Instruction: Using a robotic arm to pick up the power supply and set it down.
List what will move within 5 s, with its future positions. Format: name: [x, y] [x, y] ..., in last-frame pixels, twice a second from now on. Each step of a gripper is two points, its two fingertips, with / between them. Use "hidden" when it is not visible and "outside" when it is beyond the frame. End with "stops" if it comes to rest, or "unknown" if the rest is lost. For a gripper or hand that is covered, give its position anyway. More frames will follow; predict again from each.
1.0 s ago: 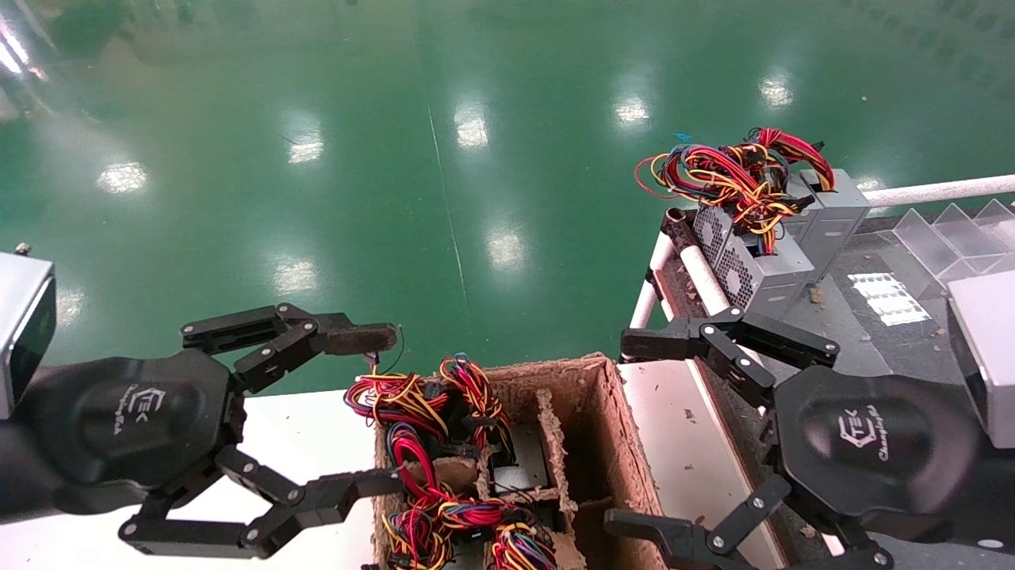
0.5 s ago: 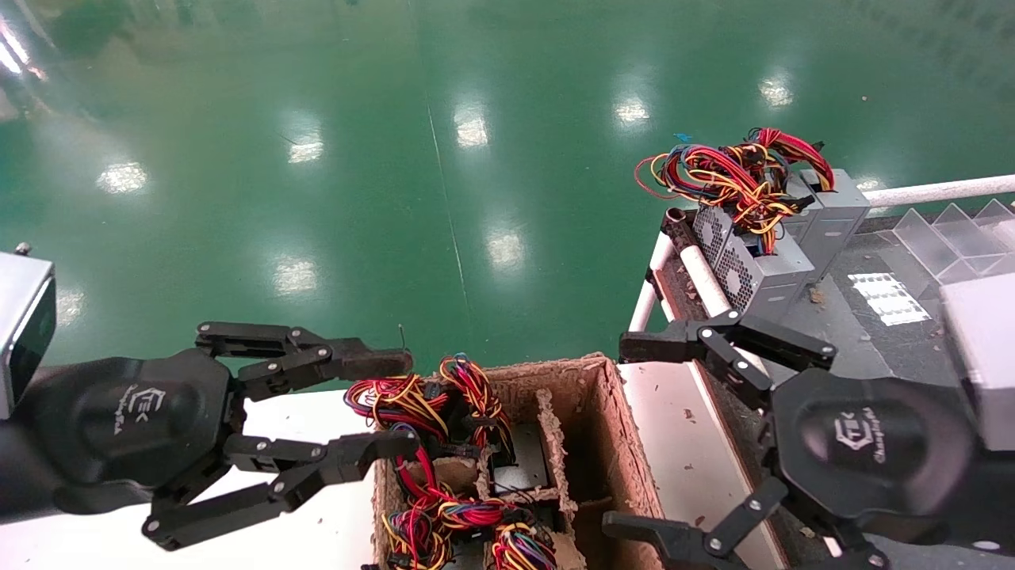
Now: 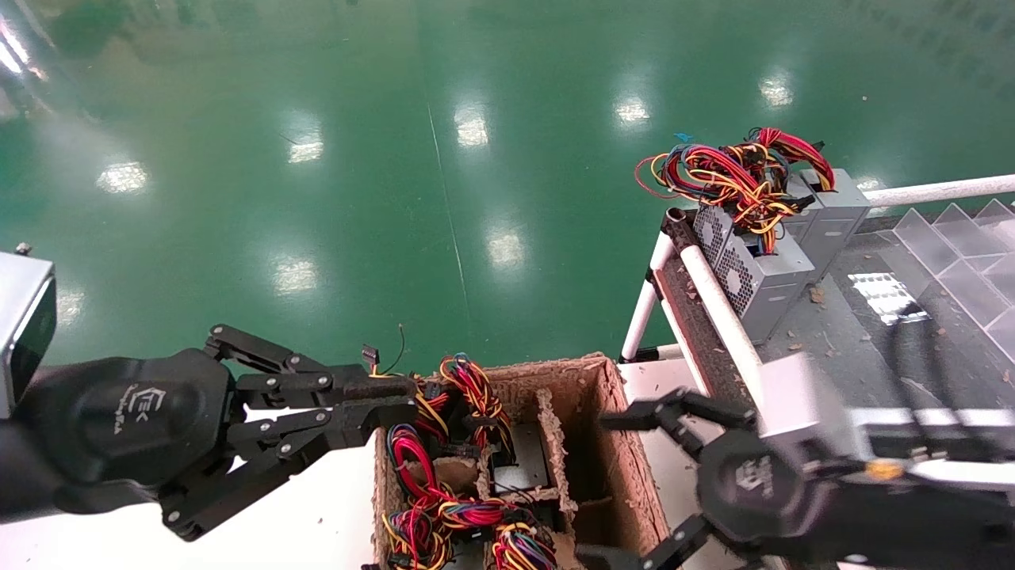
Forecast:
grey power supply with coloured cables: [520, 553] [520, 553] [520, 553] [539, 526] [558, 499] [577, 472] [723, 263] [861, 307] [910, 323] [872, 279] [820, 238]
robot's left gripper: [417, 418]/[417, 385] [418, 406]/[418, 397] [418, 412]/[418, 391] [413, 439]/[412, 367] [394, 481]/[396, 338] [383, 498]/[387, 329] stops
robot's right gripper: [580, 559]/[595, 448] outside/[558, 530] outside/[542, 547] outside/[531, 557] [529, 540]/[532, 528] [602, 373]/[605, 362] [803, 183]/[807, 174] [933, 186]/[939, 179] [1001, 203]/[1008, 196] [941, 168]/[948, 162] [856, 120]/[862, 115]

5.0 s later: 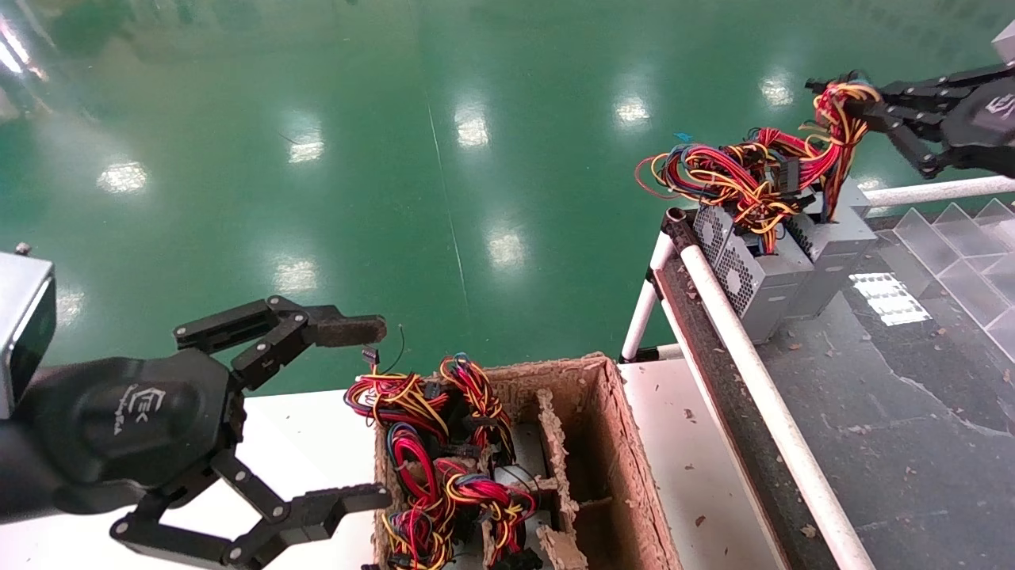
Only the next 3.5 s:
robot's right gripper: [856, 120]/[862, 115] [834, 132]/[842, 123] [804, 130]/[826, 106] [746, 179]/[784, 129] [694, 252]/[730, 181] [646, 355]/[671, 262] [613, 510]/[622, 369] [611, 537]/[617, 386]

